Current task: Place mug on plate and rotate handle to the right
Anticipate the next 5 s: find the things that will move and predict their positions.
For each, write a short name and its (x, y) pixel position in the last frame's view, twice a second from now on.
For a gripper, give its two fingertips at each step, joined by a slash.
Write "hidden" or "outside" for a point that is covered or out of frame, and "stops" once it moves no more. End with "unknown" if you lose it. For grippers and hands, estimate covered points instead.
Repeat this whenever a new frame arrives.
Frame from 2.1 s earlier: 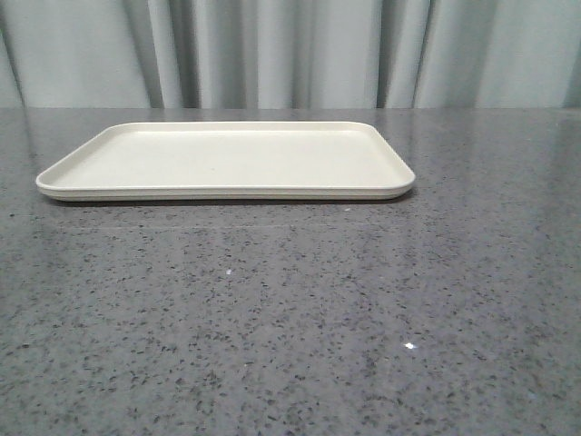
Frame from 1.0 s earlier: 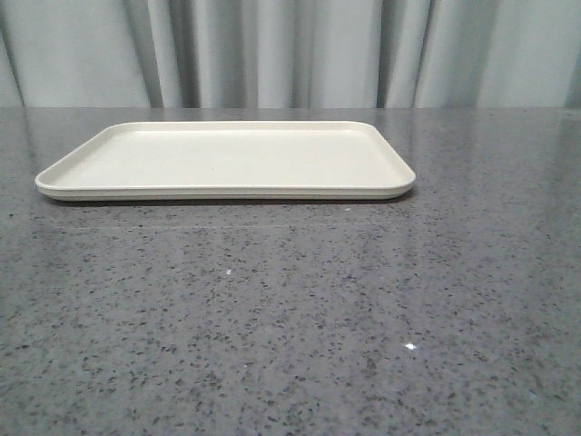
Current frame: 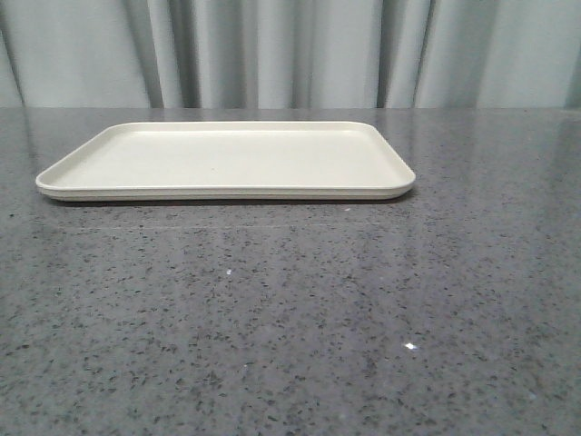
white smiley mug with black handle: hidden hidden hidden hidden hidden hidden hidden (27, 2) (215, 60) (224, 89) (233, 119)
left gripper: outside outside outside outside outside outside outside outside (158, 45)/(169, 43) (170, 75)/(181, 73) (182, 105)/(193, 103)

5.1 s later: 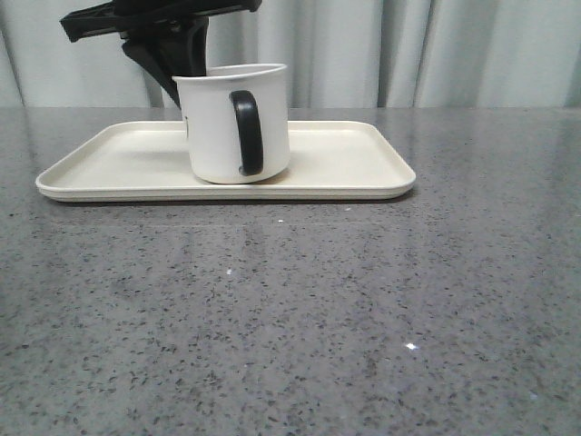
left gripper: (184, 111)/(195, 109) (176, 117)/(203, 112) (160, 100)/(215, 91) (152, 63)/(220, 54) outside outside outside outside outside outside outside
right gripper: outside outside outside outside outside outside outside outside outside (263, 5)/(341, 9) (262, 35)/(318, 38)

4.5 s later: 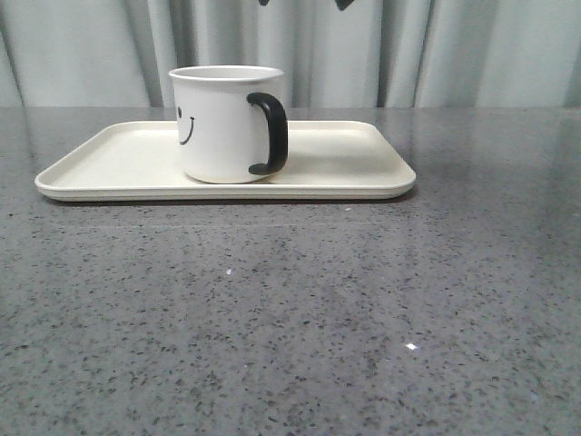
white smiley mug with black handle: (231, 125) (230, 124) (229, 123) (228, 122) (222, 47) (261, 70) (253, 104) (234, 98) (230, 119) (238, 121) (238, 121)
right gripper: (263, 5)/(341, 9) (262, 35)/(318, 38) (261, 65)/(295, 66) (261, 95)/(271, 94) outside (253, 35)/(263, 33) (241, 71)/(251, 68) (222, 67)/(232, 64) (219, 91)/(229, 87) (227, 94)/(237, 90) (227, 94)/(237, 90)

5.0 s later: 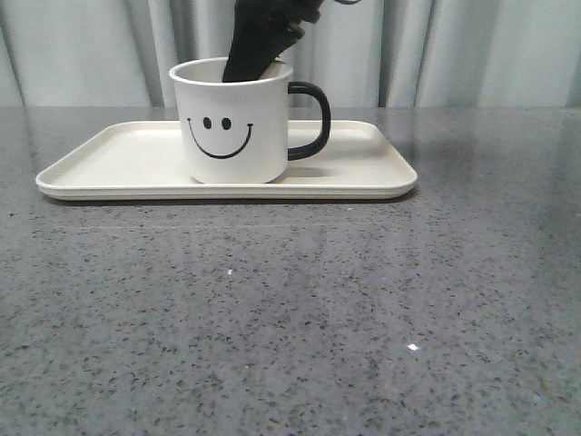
right gripper: (227, 94)/(237, 90) (222, 72)/(250, 61) outside outside outside outside outside outside outside outside outside

